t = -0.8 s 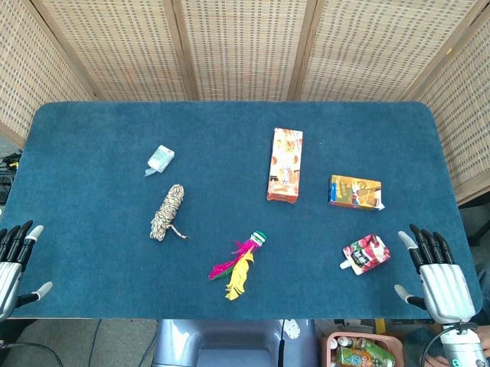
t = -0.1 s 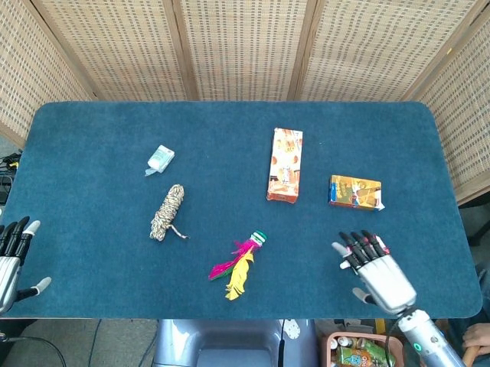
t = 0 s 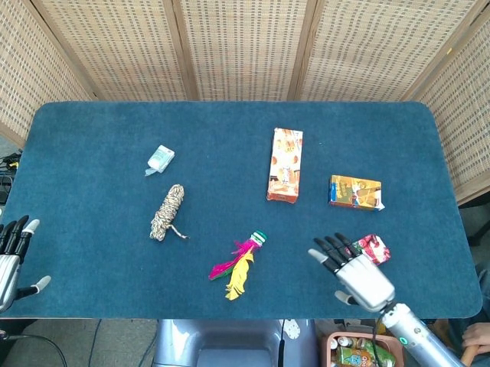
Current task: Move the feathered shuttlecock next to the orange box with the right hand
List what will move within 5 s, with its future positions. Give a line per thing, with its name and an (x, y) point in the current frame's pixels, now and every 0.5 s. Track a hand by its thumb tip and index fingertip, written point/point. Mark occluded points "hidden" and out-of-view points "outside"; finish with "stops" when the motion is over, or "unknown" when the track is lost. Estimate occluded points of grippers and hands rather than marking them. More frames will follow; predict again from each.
feathered shuttlecock: (239, 263) (239, 263) (239, 263) (239, 263) (238, 262) (236, 258) (234, 251) (233, 233) (247, 214) (255, 215) (258, 216)
right robot hand: (337, 293)/(310, 252) (274, 293)/(256, 270) (235, 292)/(224, 281) (230, 289)/(224, 281) (226, 286)/(220, 278) (223, 279)/(217, 272) (222, 266)/(215, 257) (224, 235)/(219, 221) (244, 203)/(241, 192) (254, 198)/(248, 185) (287, 205)/(279, 175)

